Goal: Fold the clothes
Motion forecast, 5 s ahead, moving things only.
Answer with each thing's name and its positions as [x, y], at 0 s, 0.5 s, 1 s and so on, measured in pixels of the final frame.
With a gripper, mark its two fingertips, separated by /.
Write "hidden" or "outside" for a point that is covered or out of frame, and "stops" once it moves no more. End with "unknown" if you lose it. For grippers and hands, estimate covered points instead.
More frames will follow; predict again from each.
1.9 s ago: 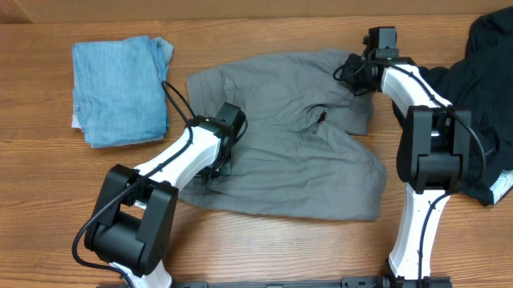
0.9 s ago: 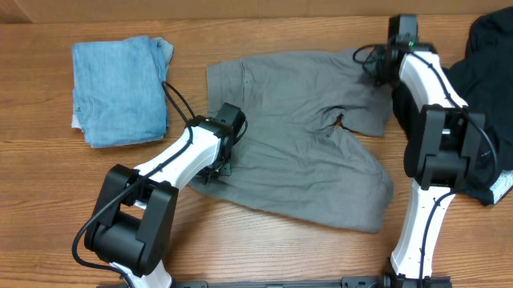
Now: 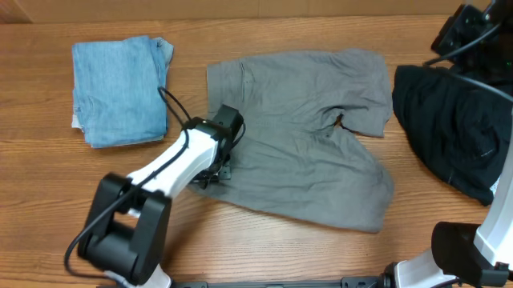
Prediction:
grey shorts: [297, 138] [297, 138] [297, 138] [297, 138] [297, 138] [297, 139] [296, 139] [296, 139] [295, 139] [291, 133] [281, 128]
robot's left gripper: [205, 179]/[205, 179] [201, 181]/[201, 181] [187, 188]/[213, 185] [188, 189]/[225, 184] [190, 189]/[225, 183] [212, 186]/[213, 186] [206, 177]/[206, 177] [205, 177]/[206, 177] [205, 177]/[206, 177] [204, 179]/[204, 179] [190, 167]/[190, 167]
robot's right gripper: [442, 35]/[442, 35] [426, 92]/[426, 92] [382, 194]/[394, 202] [362, 204]/[384, 227] [358, 201]/[377, 224] [360, 201]/[376, 224] [359, 219]/[373, 241] [350, 219]/[371, 240] [341, 213]/[365, 234] [346, 216]/[346, 216] [355, 160]/[355, 160]

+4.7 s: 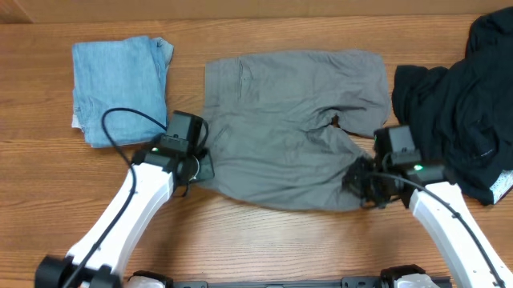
grey shorts: [289, 129] [275, 128] [277, 130] [277, 128] [276, 120] [275, 112] [277, 105] [279, 97] [281, 95] [283, 94] [285, 93]
robot's left gripper: [198, 169]/[198, 169] [182, 176]/[183, 176] [181, 178]/[182, 178] [183, 168]/[183, 168] [185, 155]/[185, 155] [190, 130]/[190, 129] [195, 99]/[195, 99] [202, 80]/[204, 79] [174, 57]/[213, 49] [211, 61]/[214, 61] [231, 85]/[231, 85]
robot's right gripper: [346, 184]/[346, 184] [358, 157]/[358, 157] [370, 154]/[370, 154] [371, 145]/[371, 145] [364, 93]/[364, 93] [355, 73]/[355, 73] [355, 66]/[355, 66] [358, 62]/[358, 62] [372, 49]/[373, 49] [372, 50]/[372, 50] [360, 47]/[384, 62]

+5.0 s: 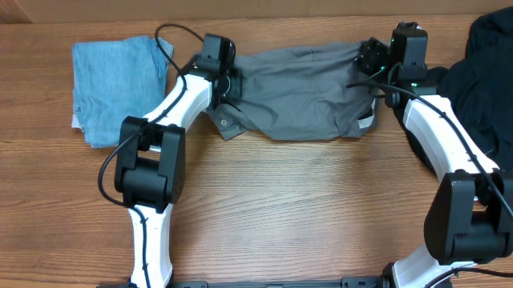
grey shorts: [285, 93] [285, 93] [285, 93] [289, 92] [296, 90] [300, 91] [303, 91] [302, 92] [299, 94] [292, 95] [292, 95]
robot's left gripper: [231, 85]/[231, 85] [231, 92]/[231, 92] [231, 92]/[231, 92] [230, 96]/[230, 96] [236, 99]/[236, 99] [240, 79]/[240, 79] [267, 127]/[268, 127] [257, 129]/[257, 129] [235, 126]/[235, 126] [225, 124]/[225, 124] [232, 76]/[232, 76]
robot's right gripper: [360, 47]/[384, 62] [359, 89]/[376, 99] [347, 105]/[361, 113] [382, 110]/[382, 110] [401, 100]/[401, 100] [409, 101]/[409, 101] [407, 101]/[407, 101] [408, 99]/[408, 99] [415, 92]/[438, 100] [386, 87]/[386, 87] [350, 74]/[350, 74]

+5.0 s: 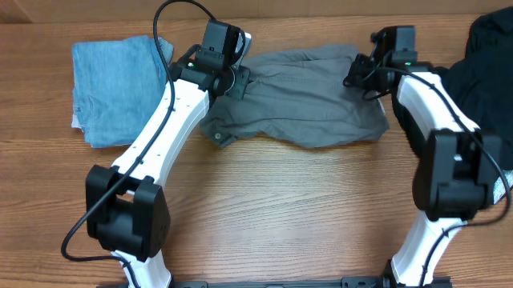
robot's left gripper: [232, 76]/[232, 76] [238, 98]/[238, 98] [229, 97]/[230, 97] [224, 51]/[224, 51] [227, 72]/[227, 72] [217, 71]/[217, 71] [215, 77]/[217, 77] [215, 81]/[216, 81] stops
robot's right gripper: [350, 74]/[350, 74] [346, 91]/[346, 91] [357, 99]/[357, 99] [369, 89]/[369, 90] [343, 109]/[343, 109] [344, 144]/[344, 144] [365, 93]/[371, 96] [361, 98]/[382, 108] [340, 90]/[351, 96] [347, 73]/[362, 82] [376, 67]/[390, 75]

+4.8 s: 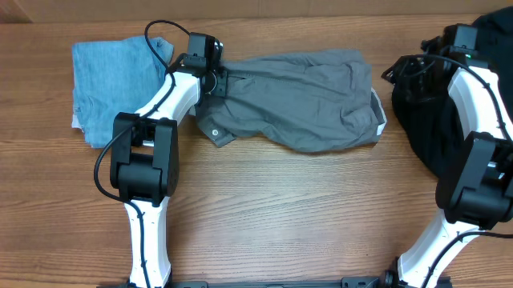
robot's left gripper: [215, 84]/[216, 84] [214, 84]/[216, 84] [215, 83]/[216, 83] [215, 84]/[216, 84] [214, 86]/[216, 86] [211, 60]/[214, 60] [215, 68]/[215, 68] [226, 82]/[226, 82] stops
robot's right gripper: [383, 73]/[397, 84] [363, 72]/[376, 79] [349, 75]/[353, 77] [355, 25]/[355, 25] [350, 15]/[370, 27] [373, 51]/[373, 51] [359, 106]/[359, 106] [357, 118]/[357, 118] [357, 134]/[357, 134] [373, 100]/[398, 125] [360, 118]/[379, 140]

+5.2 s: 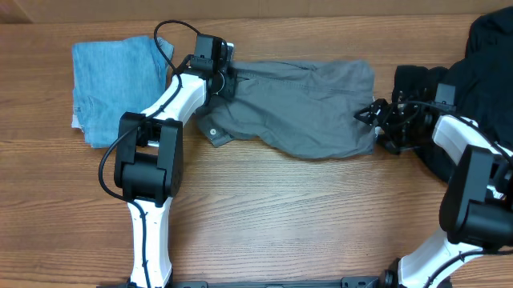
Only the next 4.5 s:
grey shorts: [287, 106] [281, 103] [297, 97] [305, 96] [296, 94] [293, 94] [290, 99] stops
robot's left gripper: [227, 82]/[228, 82] [227, 82]/[227, 82] [216, 40]/[218, 40] [210, 53]/[210, 53] [214, 55]/[214, 55] [210, 48]/[210, 48] [208, 47]/[210, 47] [209, 52]/[209, 52] [229, 69]/[229, 69] [279, 110]/[279, 110]
robot's right gripper: [355, 117]/[373, 138] [327, 120]/[331, 123] [370, 104]/[370, 104] [374, 69]/[374, 69] [309, 80]/[310, 79] [296, 86]/[296, 86] [260, 128]/[278, 119] [266, 85]/[304, 73] [357, 82]/[357, 82] [349, 85]/[350, 85]

